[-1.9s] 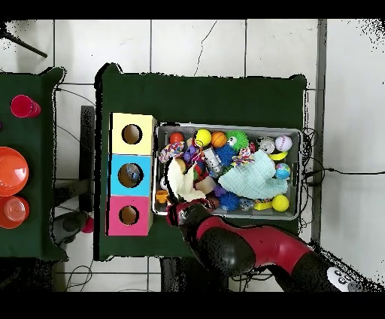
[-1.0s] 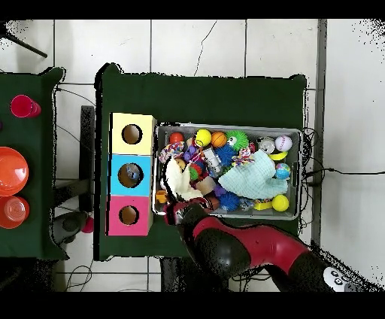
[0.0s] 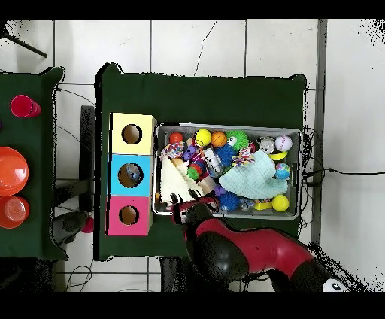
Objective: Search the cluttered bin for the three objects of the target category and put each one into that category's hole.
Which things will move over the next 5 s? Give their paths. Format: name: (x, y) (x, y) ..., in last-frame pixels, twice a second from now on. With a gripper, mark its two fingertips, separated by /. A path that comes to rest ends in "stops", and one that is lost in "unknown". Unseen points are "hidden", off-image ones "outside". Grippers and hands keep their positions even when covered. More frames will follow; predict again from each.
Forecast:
gripper: (179, 193)/(191, 190) (188, 192)/(200, 186) (203, 188)/(215, 182) (223, 187)/(236, 183) (240, 193)/(253, 190) (240, 200)/(252, 197) (234, 200)/(246, 198) (239, 204)/(251, 202) (244, 199)/(256, 197) (248, 197)/(260, 195) (258, 198)/(270, 196)

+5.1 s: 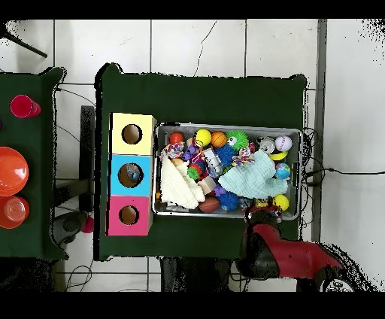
light blue cloth: (254, 178) (254, 178) (254, 178) (254, 177) (253, 176) (251, 174) (250, 173) (247, 175) (239, 179) (225, 181) (213, 184)
crumpled colourful paper: (243, 158) (243, 158) (243, 158) (243, 158) (243, 158) (243, 158) (243, 158) (243, 158) (241, 160) (235, 164) (231, 165)
gripper: (259, 198)/(271, 197) (263, 204)/(275, 203) (264, 206)/(276, 206) (260, 198)/(271, 197) (256, 191)/(267, 189) (253, 184)/(261, 182) (257, 181)/(257, 181) (249, 179)/(249, 179) (234, 185)/(234, 185) (216, 185)/(216, 185) (208, 188)/(208, 188)

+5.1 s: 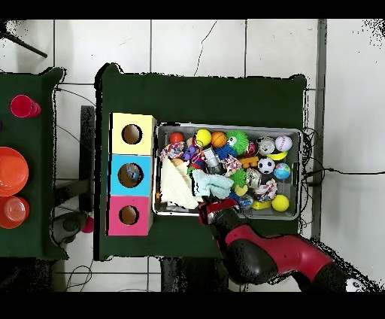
light blue cloth: (212, 184) (209, 187) (199, 184) (189, 185) (177, 184) (178, 167) (184, 161) stops
crumpled colourful paper: (231, 166) (231, 166) (239, 172) stops
gripper: (206, 190)/(206, 190) (203, 193)/(203, 193) (206, 194)/(206, 194) (198, 192)/(198, 192) (173, 194)/(173, 194) (170, 190)/(184, 187) (178, 189)/(192, 187) (190, 196)/(203, 191) (223, 195)/(236, 192) (262, 203)/(276, 202) (256, 209)/(270, 208)

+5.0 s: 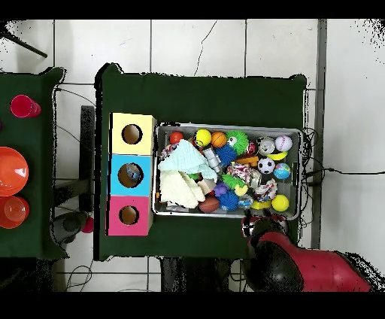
gripper: (252, 210)/(265, 208) (228, 214)/(240, 211) (226, 222)/(237, 220) (229, 226)/(240, 225) (230, 228)/(242, 227) (234, 228)/(245, 227) (237, 227)/(248, 225) (239, 225)/(250, 223) (236, 222)/(247, 220) (234, 226)/(244, 224) (250, 224)/(261, 223)

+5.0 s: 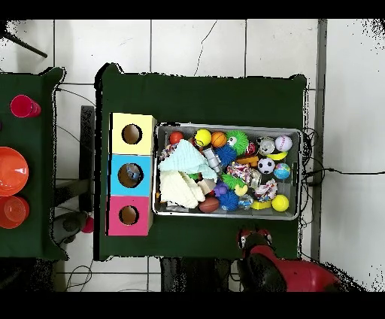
gripper: (241, 224)/(252, 223) (261, 225)/(273, 224) (250, 206)/(263, 205) (234, 195)/(245, 193) (229, 204)/(240, 202) (230, 208)/(241, 205) (236, 208)/(246, 206) (240, 208)/(251, 205) (246, 207)/(257, 204) (257, 203)/(268, 200) (263, 205)/(275, 203)

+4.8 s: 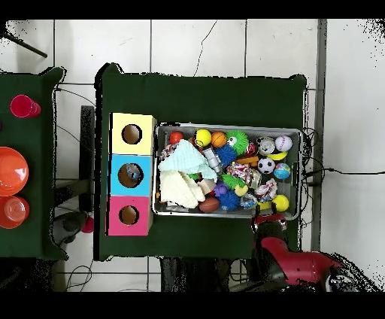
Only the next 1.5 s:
gripper: (263, 205)/(274, 203) (268, 201)/(279, 199) (261, 203)/(273, 202) (246, 200)/(257, 199)

